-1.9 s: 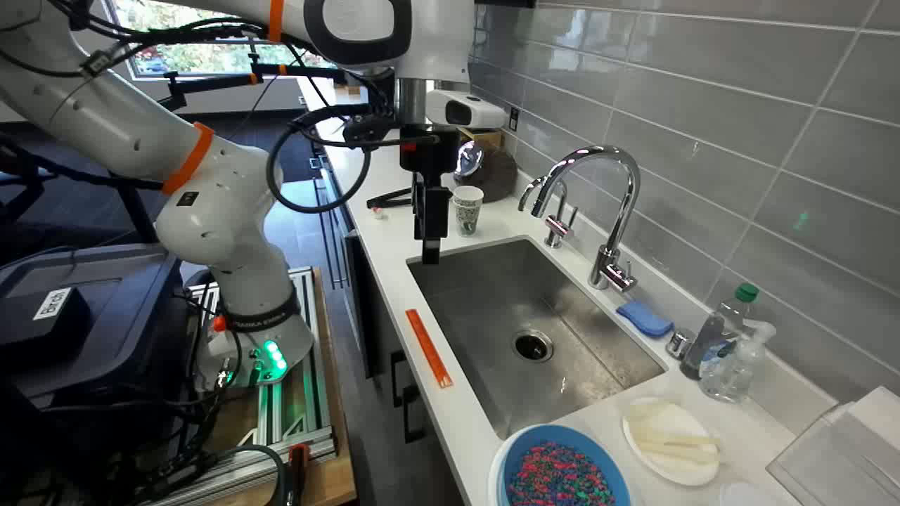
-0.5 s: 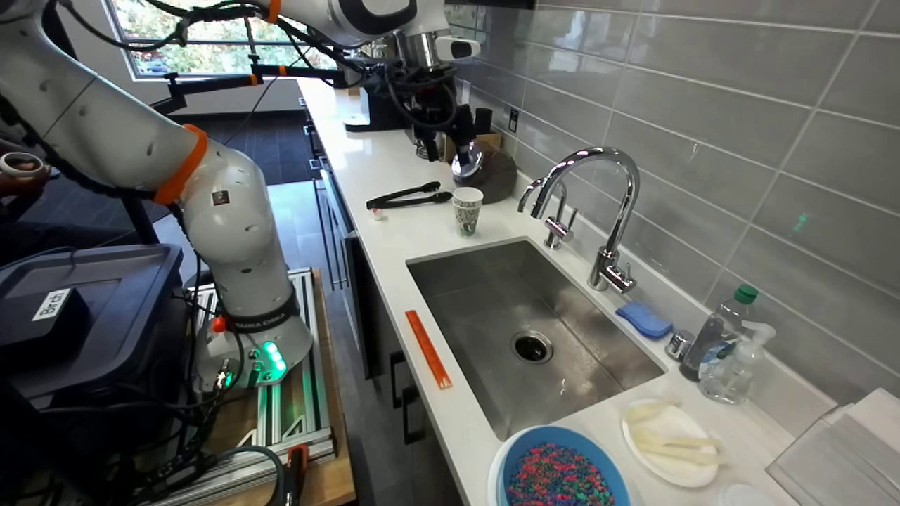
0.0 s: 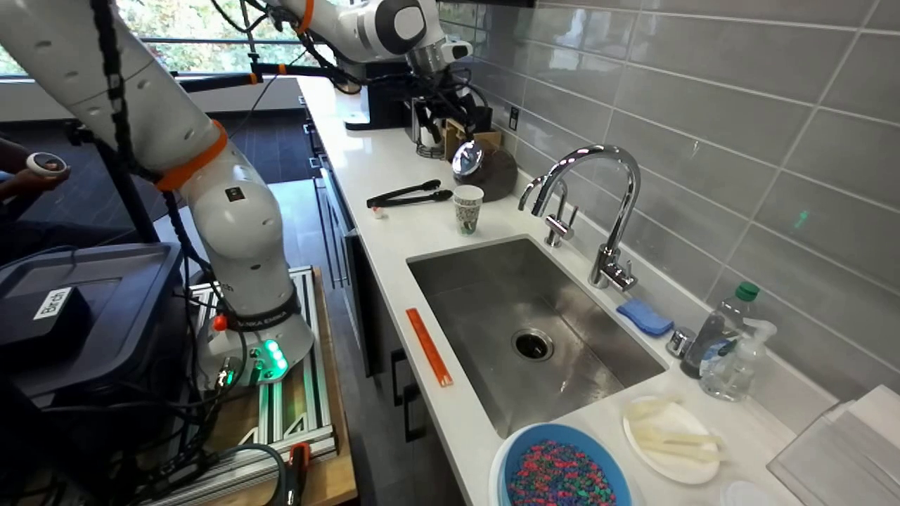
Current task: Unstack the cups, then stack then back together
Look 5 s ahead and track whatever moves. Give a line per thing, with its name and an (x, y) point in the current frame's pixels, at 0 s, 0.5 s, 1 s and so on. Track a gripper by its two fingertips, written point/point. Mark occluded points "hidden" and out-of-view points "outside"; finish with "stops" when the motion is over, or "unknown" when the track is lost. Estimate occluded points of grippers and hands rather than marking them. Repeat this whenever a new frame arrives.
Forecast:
gripper: (471, 141)/(440, 143) (466, 150)/(436, 150) (463, 158)/(435, 156) (462, 171)/(441, 164) (466, 183)/(448, 175) (474, 190)/(456, 182) (482, 195)/(470, 189) (486, 200)/(472, 193) (481, 200)/(478, 198) (479, 193)/(478, 193) (478, 186)/(477, 186)

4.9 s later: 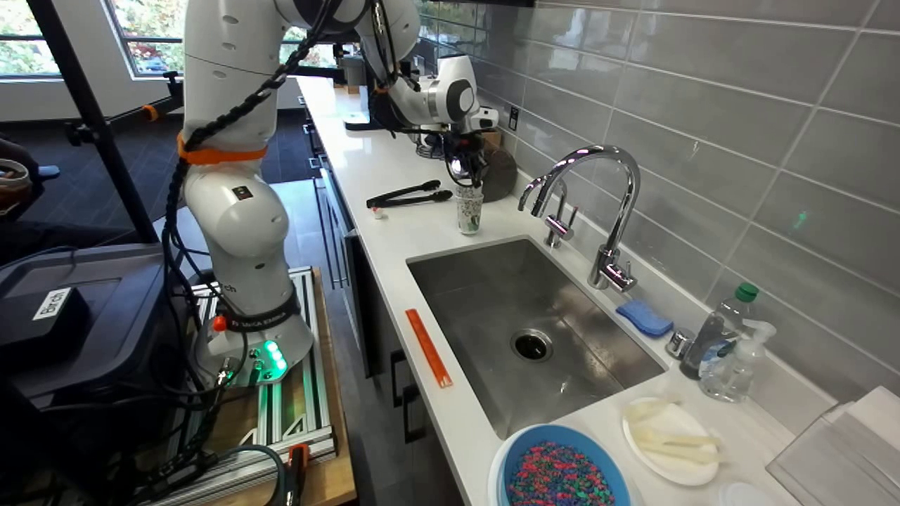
patterned paper cup: (468, 200) (470, 192) (472, 185) (475, 178) (477, 172) (465, 170) (450, 174) (438, 186) (428, 200) (418, 214) (417, 216)
gripper: (478, 187)/(477, 186) (479, 183)/(478, 183) (482, 175)/(481, 175) (487, 167)/(486, 166) (489, 158)/(488, 158) (477, 155)/(476, 155) (459, 162)/(458, 161) (445, 179)/(444, 178) (435, 198)/(434, 198) (428, 207)/(427, 207) (432, 207)/(420, 201)

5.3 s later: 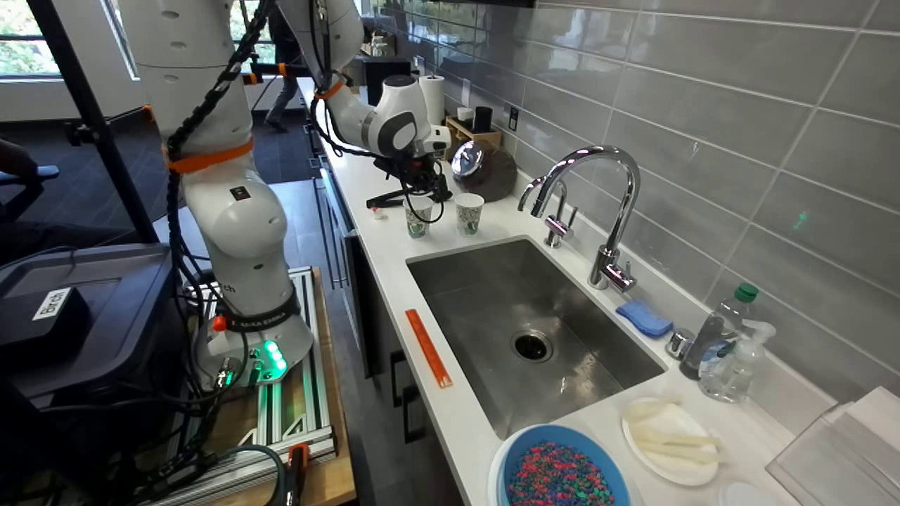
patterned paper cup: (468, 214) (468, 214) (468, 214) (468, 214) (468, 214) (468, 214) (468, 212) (467, 211) (466, 200) (466, 184) (447, 169)
gripper: (438, 201)/(420, 191) (453, 189)/(432, 177) (470, 188)/(449, 177) (472, 195)/(452, 184) (475, 202)/(458, 193) (478, 207)/(463, 198) (476, 210)/(469, 206) (475, 205)/(475, 205) (478, 192)/(477, 191) (474, 174)/(473, 174) (456, 158)/(455, 158)

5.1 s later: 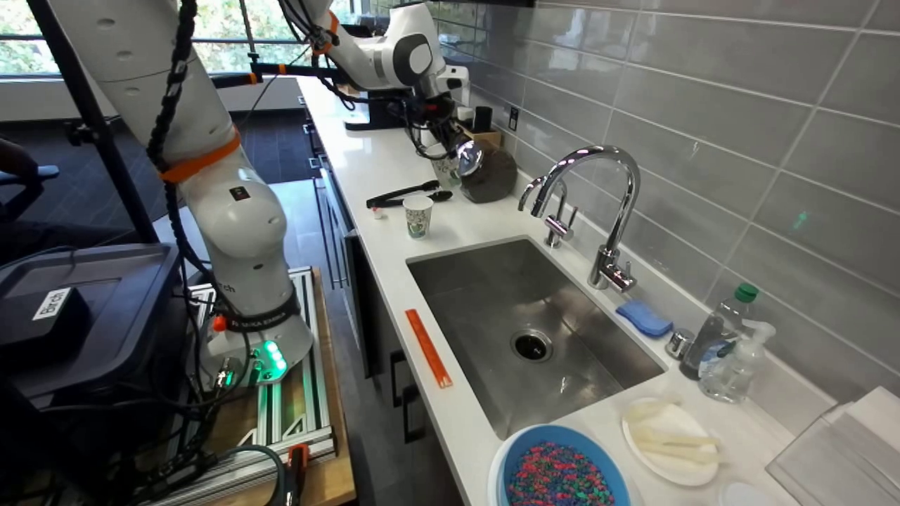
patterned paper cup: (444, 167) (431, 170) (418, 173) (411, 178) (411, 179) (412, 179) (413, 180) (415, 196) (416, 214) stops
gripper: (454, 157)/(453, 157) (440, 161)/(440, 161) (429, 164)/(428, 164) (424, 169)/(424, 169) (425, 170)/(424, 170) (424, 173)/(424, 173) (426, 173)/(426, 173) (429, 175)/(428, 175) (437, 178)/(422, 173) (443, 175)/(417, 165) (439, 168)/(414, 158)

